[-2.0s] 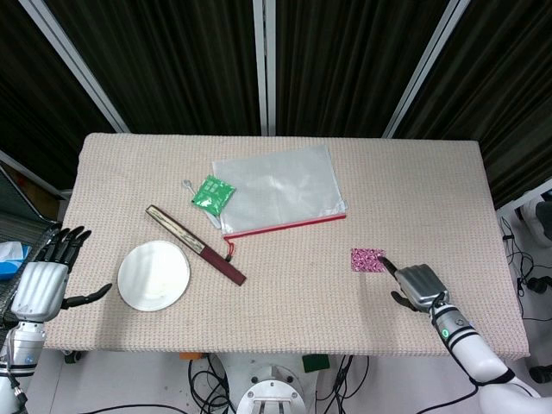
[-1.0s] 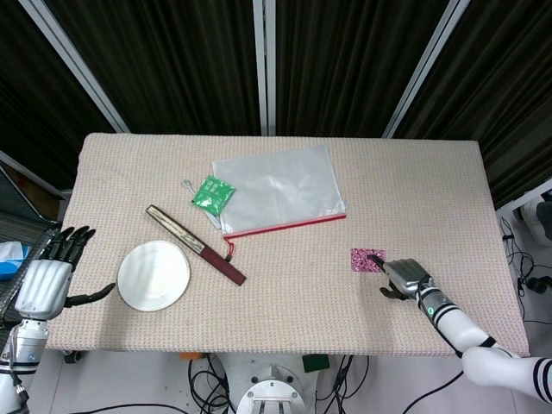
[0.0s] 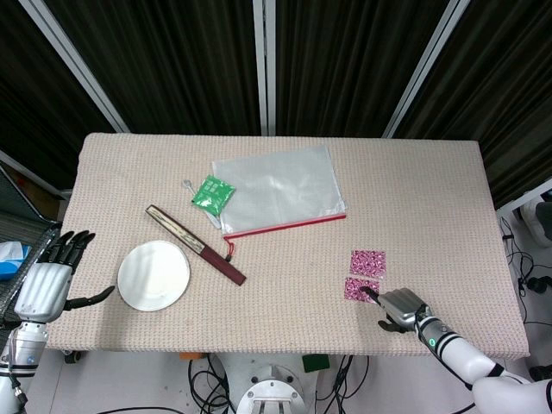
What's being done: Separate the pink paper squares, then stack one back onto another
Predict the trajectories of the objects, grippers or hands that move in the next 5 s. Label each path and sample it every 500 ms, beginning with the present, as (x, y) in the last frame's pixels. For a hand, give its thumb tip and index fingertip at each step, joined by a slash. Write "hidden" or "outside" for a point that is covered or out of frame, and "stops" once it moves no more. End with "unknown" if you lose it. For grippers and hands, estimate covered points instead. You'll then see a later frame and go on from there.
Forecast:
pink patterned paper square: (367, 263) (367, 263) (367, 263) (381, 263) (404, 266) (414, 268) stops
right hand: (379, 323)/(361, 288) (378, 306)/(362, 272) (375, 298)/(361, 266) (388, 300)/(374, 266) (408, 299)/(396, 264) (410, 287)/(401, 248) (396, 274)/(391, 231) (383, 276)/(378, 239) (374, 274)/(370, 243) (372, 274)/(368, 245) (369, 276)/(368, 248)

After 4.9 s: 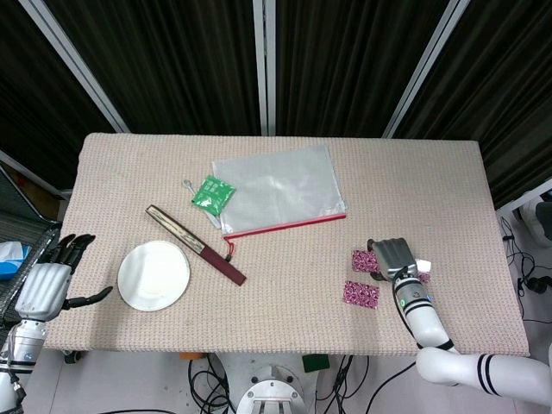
pink patterned paper square: (368, 261) (361, 274) (361, 293) stops
left hand: (112, 287)/(95, 236) (113, 287)/(97, 236) (110, 291)/(93, 240) (104, 294)/(89, 242) (101, 295)/(86, 244) (100, 295)/(84, 244) (103, 298)/(88, 246) stops
right hand: (371, 273)/(369, 245) (363, 285)/(361, 258) (365, 309)/(362, 280) (364, 307)/(365, 280) (362, 306)/(362, 279) (370, 305)/(369, 274) (403, 294)/(406, 261) (412, 285)/(416, 254) (413, 283)/(418, 253) (413, 283)/(418, 256) (413, 282)/(418, 258)

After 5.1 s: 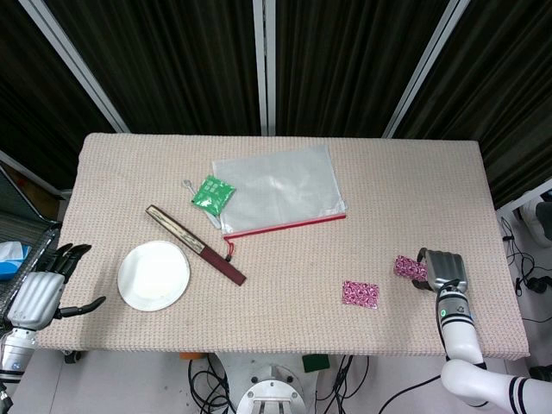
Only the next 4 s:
pink patterned paper square: (411, 269) (386, 285) (364, 294) (360, 293) stops
left hand: (105, 298)/(91, 246) (103, 298)/(89, 248) (102, 298)/(88, 248) (101, 298)/(87, 248) (100, 299)/(86, 248) (100, 299)/(85, 248) (98, 299)/(83, 248) (95, 299)/(79, 247) (88, 296)/(69, 243)
right hand: (413, 281)/(418, 258) (389, 298)/(392, 274) (368, 305)/(369, 281) (365, 305)/(365, 279) (366, 305)/(365, 279) (368, 307)/(367, 279) (368, 309)/(367, 282) (374, 296)/(373, 262) (433, 284)/(447, 240)

